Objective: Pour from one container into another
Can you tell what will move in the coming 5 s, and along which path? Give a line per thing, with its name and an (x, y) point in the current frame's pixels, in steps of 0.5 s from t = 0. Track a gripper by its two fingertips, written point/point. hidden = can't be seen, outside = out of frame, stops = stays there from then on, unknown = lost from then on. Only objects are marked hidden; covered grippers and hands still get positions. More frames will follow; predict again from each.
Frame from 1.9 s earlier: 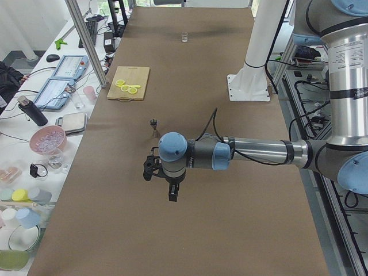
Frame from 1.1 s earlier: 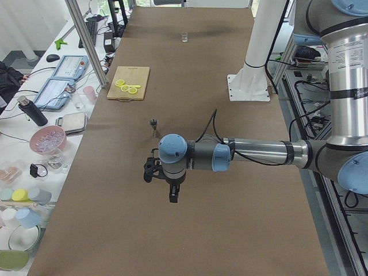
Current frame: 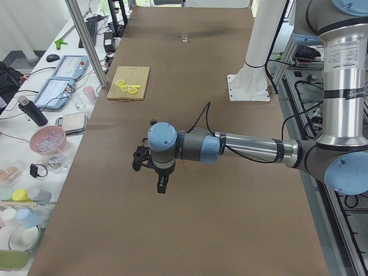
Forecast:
robot's left gripper: (163, 189)/(167, 168) (154, 181)/(158, 161) (150, 177)/(154, 157) (146, 166)/(150, 147) (144, 153)/(148, 136) (145, 139)/(147, 124) (149, 129)/(150, 115) (152, 126)/(151, 113) stops
robot's right gripper: (185, 3)/outside (185, 3)/outside (185, 3)/outside (186, 3)/outside (187, 4)/outside (187, 5)/(186, 1) (188, 7)/(185, 3) (188, 12)/(183, 9) (189, 17)/(183, 15) (191, 21)/(185, 18) (191, 24)/(185, 22)

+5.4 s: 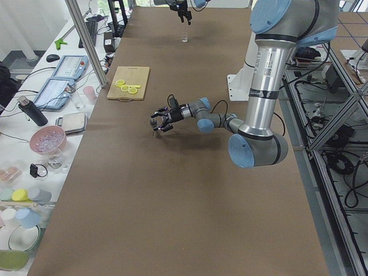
steel jigger: (154, 128) (154, 128) (154, 128) (154, 128) (154, 128) (154, 128) (155, 125) (156, 119) (158, 113) (161, 108) (166, 101)
robot's left gripper: (154, 129)/(151, 118) (156, 133)/(154, 122) (156, 134)/(154, 123) (155, 135)/(153, 124) (153, 135)/(151, 125) (152, 134)/(151, 128) (151, 132)/(151, 129) (151, 127)/(151, 124) (153, 118)/(153, 115) (158, 112)/(158, 110) (163, 105)/(164, 103)
robot's right gripper: (191, 26)/(184, 24) (190, 28)/(184, 25) (187, 32)/(181, 29) (189, 31)/(182, 28) (192, 31)/(185, 28) (193, 32)/(186, 29) (192, 35)/(185, 32) (189, 38)/(183, 35) (187, 39)/(181, 36) stops

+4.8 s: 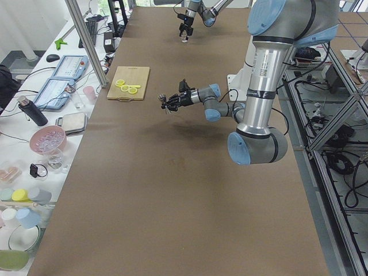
steel jigger: (164, 104) (168, 95) (172, 86) (173, 78) (171, 73) (169, 69) (169, 67) (170, 66) hidden hidden hidden
small clear glass cup: (185, 37) (185, 37) (185, 37) (185, 37) (185, 37) (185, 37) (185, 37) (183, 38) (180, 40) (177, 41) (176, 43)
robot's left gripper: (162, 108)/(162, 105) (168, 97)/(169, 95) (172, 88)/(174, 87) (170, 79)/(172, 79) (167, 73)/(170, 73) (169, 71)/(172, 71) (169, 67)/(172, 67) (169, 65)/(172, 65) (171, 64)/(174, 64) (173, 64)/(176, 64) (174, 63)/(177, 63)
robot's right gripper: (187, 41)/(181, 38) (185, 41)/(180, 37) (185, 42)/(180, 37) (186, 42)/(182, 38) (186, 43)/(182, 38) (186, 43)/(182, 39) (185, 43)/(183, 40) (186, 42)/(183, 40) (188, 43)/(184, 41) (181, 45)/(177, 43) (177, 49)/(172, 48)

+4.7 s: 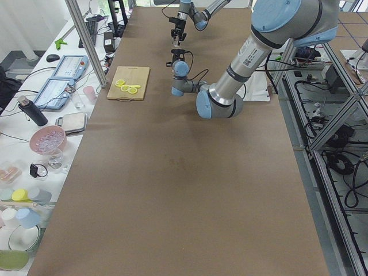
robot's right gripper: (179, 47)/(174, 45) (176, 50)/(172, 49) (180, 49)/(174, 48) (180, 51)/(175, 50) (181, 52)/(175, 51) (182, 53)/(176, 52) stops

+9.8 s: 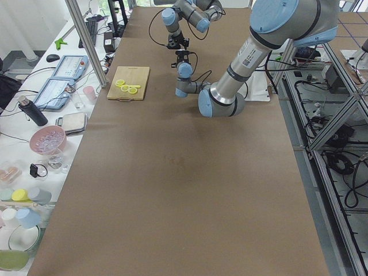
steel jigger: hidden hidden hidden hidden hidden hidden hidden hidden hidden (172, 68) (167, 75)
small clear glass cup: (182, 49) (182, 47) (181, 44) (181, 42) (176, 37) (177, 32) (180, 28) (182, 24) (181, 25) (180, 26) (178, 28)
robot's left gripper: (179, 64)/(182, 64) (179, 64)/(182, 64) (179, 64)/(182, 64) (179, 64)/(182, 64) (179, 63)/(182, 63) (179, 61)/(182, 61) (178, 58)/(181, 58) (177, 61)/(180, 62) (175, 65)/(178, 65) (171, 69)/(174, 68) (162, 78)/(164, 77)
robot's right gripper: (187, 50)/(180, 50) (186, 49)/(180, 49) (187, 48)/(181, 47) (186, 45)/(180, 45) (181, 41)/(175, 39) (179, 32)/(175, 29) (181, 30)/(178, 26) (183, 30)/(181, 26) (182, 29)/(180, 26) (180, 30)/(178, 27) (177, 31)/(176, 28)

